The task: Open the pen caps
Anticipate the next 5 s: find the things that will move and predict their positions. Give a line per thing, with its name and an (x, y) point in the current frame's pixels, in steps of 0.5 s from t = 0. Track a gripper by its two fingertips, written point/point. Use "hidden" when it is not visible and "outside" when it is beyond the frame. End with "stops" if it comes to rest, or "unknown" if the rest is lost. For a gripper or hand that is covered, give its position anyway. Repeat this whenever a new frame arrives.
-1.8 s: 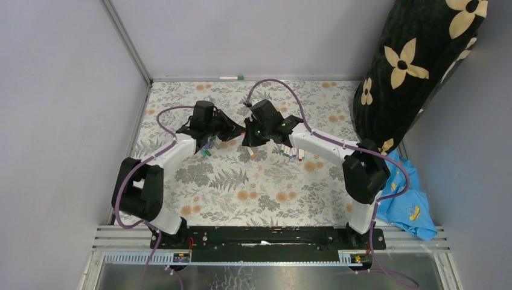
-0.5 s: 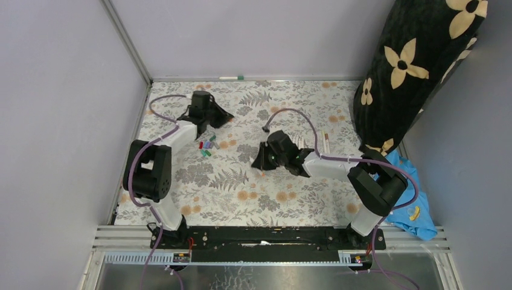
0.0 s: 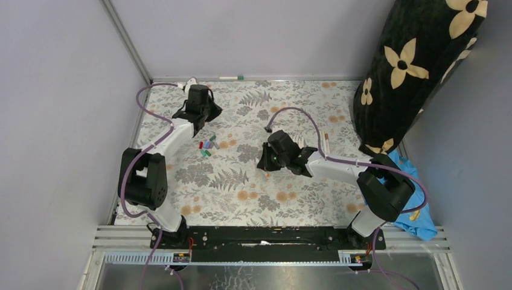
white pen with orange end: (266, 166) (299, 148) stops
white pen with yellow tip: (327, 145) (327, 145) (327, 145) (327, 145) (327, 145) (327, 145) (327, 145) (327, 145) (327, 145) (320, 144) (279, 139)
yellow pen cap: (326, 136) hidden hidden hidden hidden hidden hidden hidden hidden hidden (272, 128)
robot's left gripper: (218, 109)/(218, 109) (214, 134)/(215, 134) (208, 143)/(217, 139) (207, 142)/(217, 137) (207, 139)/(217, 134) (207, 136)/(218, 130) (211, 134)/(222, 128) (211, 134)/(222, 127) (211, 134)/(222, 127) (216, 131)/(228, 123) (233, 130)/(244, 123)
robot's right gripper: (260, 165)/(260, 165) (288, 145)/(288, 145) (295, 142)/(295, 142) (298, 144)/(301, 144) (296, 144)/(303, 144) (305, 135)/(315, 135) (318, 139)/(327, 140) (319, 146)/(327, 147) (321, 146)/(321, 146) (319, 144)/(319, 144) (280, 144)/(280, 144)

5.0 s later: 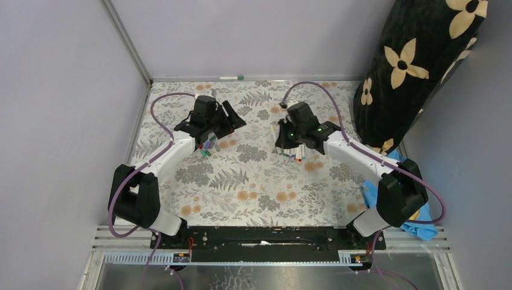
white pen with yellow tip: (276, 139) (264, 141) (251, 143) (251, 144) (251, 144) (252, 146) (259, 154) (266, 162) (297, 146) (303, 147) (304, 147)
yellow pen cap: (272, 128) (259, 131) (247, 133) (246, 133) (246, 133) (245, 132) (239, 124) (234, 115) hidden hidden hidden
robot's left gripper: (234, 130)/(245, 123) (241, 131)/(251, 123) (243, 134)/(252, 127) (247, 132)/(251, 129) (249, 132)/(249, 131) (249, 133)/(249, 133) (246, 128)/(246, 128) (232, 112)/(232, 112) (219, 139)/(220, 138) (211, 146)/(218, 142) (211, 143)/(218, 139)
robot's right gripper: (278, 144)/(278, 144) (255, 152)/(255, 152) (252, 147)/(252, 147) (251, 147)/(251, 147) (250, 147)/(253, 147) (246, 145)/(250, 144) (245, 143)/(246, 143) (261, 162)/(263, 162) (292, 138)/(294, 138) (296, 143)/(297, 143) (294, 143)/(298, 143)

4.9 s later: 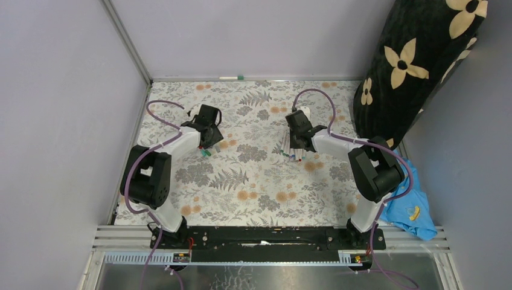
white pen with brown tip: (343, 144) (343, 144) (343, 144) (343, 144) (343, 144) (341, 145) (339, 145) (313, 144) (269, 140) (259, 144) (257, 144)
brown pen cap: hidden hidden hidden hidden hidden hidden hidden hidden (264, 130) (254, 134) (253, 134)
robot's left gripper: (211, 143)/(218, 139) (213, 140)/(223, 134) (231, 138)/(243, 133) (233, 135)/(244, 130) (233, 134)/(244, 129) (232, 135)/(243, 129) (232, 136)/(243, 130) (240, 132)/(252, 125) (252, 134)/(261, 125) (252, 134)/(259, 128) (251, 133)/(254, 129)
robot's right gripper: (294, 143)/(298, 143) (302, 135)/(309, 135) (334, 141)/(344, 143) (339, 148)/(349, 151) (339, 150)/(347, 152) (340, 149)/(342, 150) (339, 152)/(341, 153) (308, 145)/(310, 145) (269, 146)/(271, 146) (258, 149)/(259, 148) (257, 148)/(258, 147)

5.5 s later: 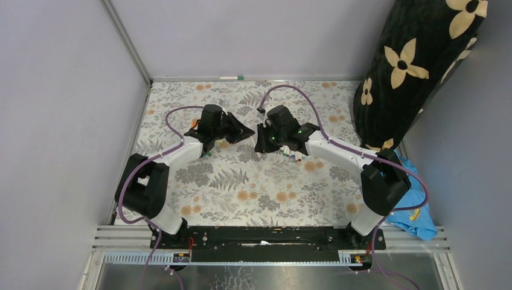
white pen with brown tip: (257, 144) (253, 144) (251, 144) (250, 147) (256, 153) (278, 155) (306, 147) (311, 152) stops
brown pen cap: (252, 134) (248, 133) (246, 133) (245, 133) (237, 129) (227, 123) hidden (222, 147) stops
robot's left gripper: (252, 132)/(253, 132) (249, 131)/(249, 130) (249, 131)/(250, 130) (244, 131)/(245, 131) (228, 114)/(228, 114) (226, 134)/(227, 133) (219, 147)/(220, 147) (215, 149)/(222, 147) (212, 149)/(225, 144) (209, 143)/(228, 134) (202, 133)/(222, 123)
robot's right gripper: (256, 149)/(258, 149) (251, 148)/(253, 147) (247, 145)/(250, 144) (246, 145)/(246, 145) (258, 164)/(258, 164) (274, 149)/(274, 149) (304, 141)/(304, 141) (312, 149)/(313, 149) (309, 151)/(315, 151) (304, 144)/(325, 145) (310, 134)/(333, 136)

